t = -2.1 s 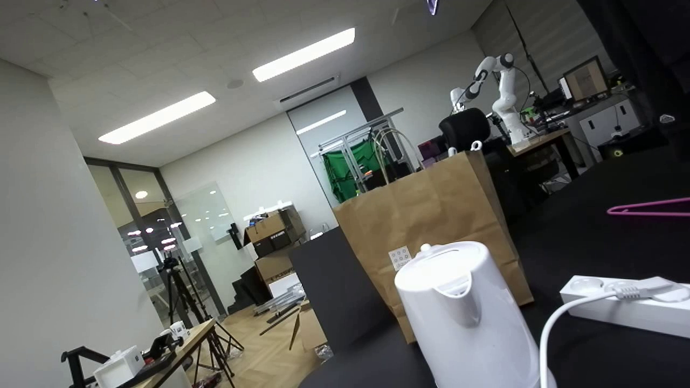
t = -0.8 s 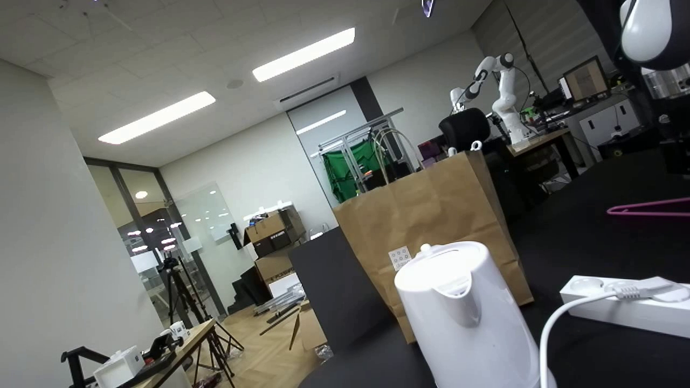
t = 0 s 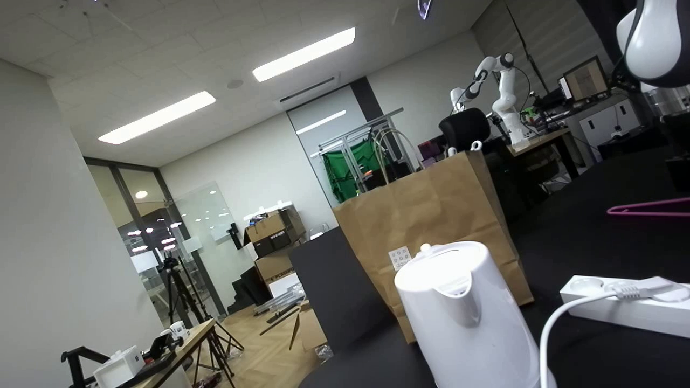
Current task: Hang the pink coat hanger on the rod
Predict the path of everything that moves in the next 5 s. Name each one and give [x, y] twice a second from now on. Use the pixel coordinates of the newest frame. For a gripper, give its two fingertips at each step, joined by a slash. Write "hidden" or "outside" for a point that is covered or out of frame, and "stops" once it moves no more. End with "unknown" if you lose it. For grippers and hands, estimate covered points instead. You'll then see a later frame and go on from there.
robot gripper: [682, 192]/[689, 194] [680, 193]/[689, 195] [678, 194]/[689, 197] [677, 194]/[689, 198] [678, 202]/[689, 206] [681, 210]/[689, 213] [685, 210]/[689, 212] [686, 207]/[689, 209] stops

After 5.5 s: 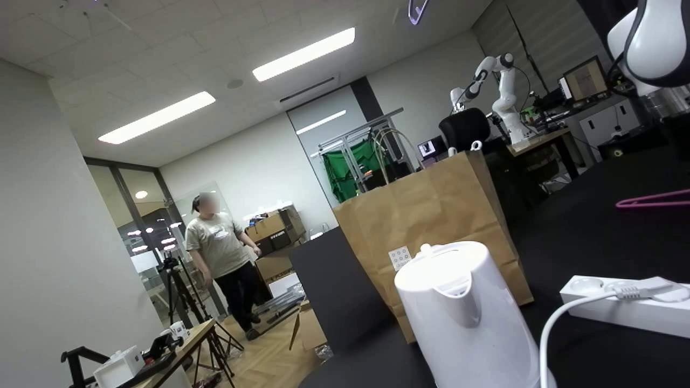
pink coat hanger: [677, 198] [660, 164] [666, 149] [677, 170] [677, 168] [669, 154] [653, 130] [640, 111] [623, 94] [576, 53] [537, 32]
robot gripper: [687, 196]/[689, 198] [684, 159]/[689, 161] [686, 148]/[689, 151] [687, 160]/[689, 163] [686, 158]/[689, 161] [686, 149]/[689, 153] [680, 133]/[686, 136] [673, 119]/[681, 121] [657, 97]/[667, 99] [615, 39]/[625, 41] [581, 8]/[590, 10]

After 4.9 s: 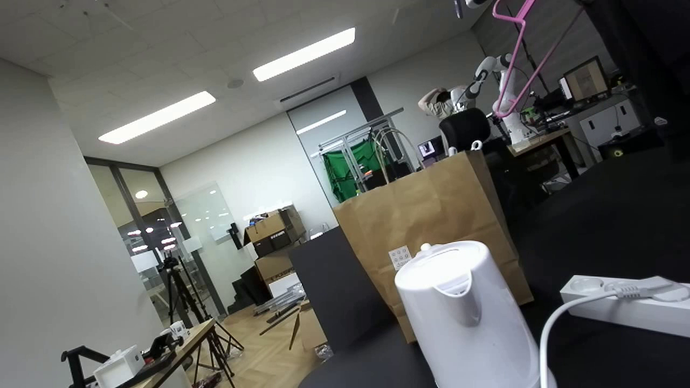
pink coat hanger: [542, 34] [522, 26] [502, 17] [488, 12] [456, 5] hidden hidden hidden hidden [483, 1] [503, 1]

